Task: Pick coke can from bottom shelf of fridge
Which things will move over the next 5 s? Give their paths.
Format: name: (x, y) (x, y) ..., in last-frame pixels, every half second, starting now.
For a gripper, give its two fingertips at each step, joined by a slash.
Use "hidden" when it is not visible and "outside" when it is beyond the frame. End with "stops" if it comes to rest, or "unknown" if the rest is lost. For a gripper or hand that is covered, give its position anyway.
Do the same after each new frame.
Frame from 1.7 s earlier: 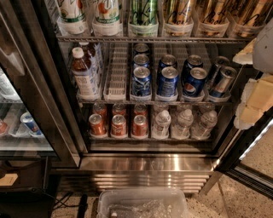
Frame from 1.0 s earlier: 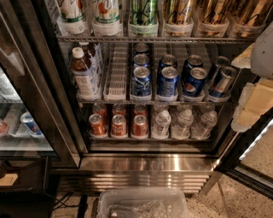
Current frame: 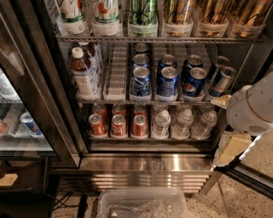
robot gripper: (211, 101)/(215, 165) (207, 105)/(210, 166) (199, 113)/(199, 171) (188, 122)/(187, 177) (179, 127)/(176, 181) (171, 133)/(165, 184) (160, 135)/(151, 184) (154, 136)/(140, 183) (157, 137)/(134, 179) (157, 135)/(127, 171) (156, 136)/(124, 168)

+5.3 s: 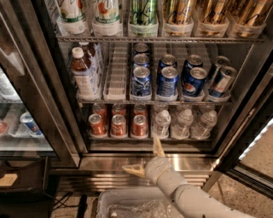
robot gripper: (156, 137)/(122, 167) (155, 135)/(118, 160) (157, 133)/(117, 151) (160, 132)/(119, 145) (159, 133)/(122, 143) (156, 133)/(125, 141) (154, 132)/(127, 138) (149, 129)/(128, 134) (148, 127)/(129, 132) (149, 126)/(130, 130) (150, 123)/(129, 127)

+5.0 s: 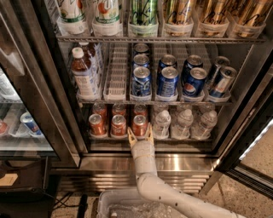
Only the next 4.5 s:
red coke can: (140, 126) (140, 125) (140, 125) (141, 124) (141, 124) (141, 125) (141, 125) (142, 136) (146, 151) (147, 152)
robot gripper: (150, 123)/(129, 127) (150, 121)/(130, 125) (150, 120)/(131, 124) (150, 120)/(131, 124) (150, 120)/(131, 123) (150, 121)/(131, 123) (150, 121)/(130, 123) (152, 131)/(132, 137) (155, 144)/(135, 154) (156, 144)/(137, 158)

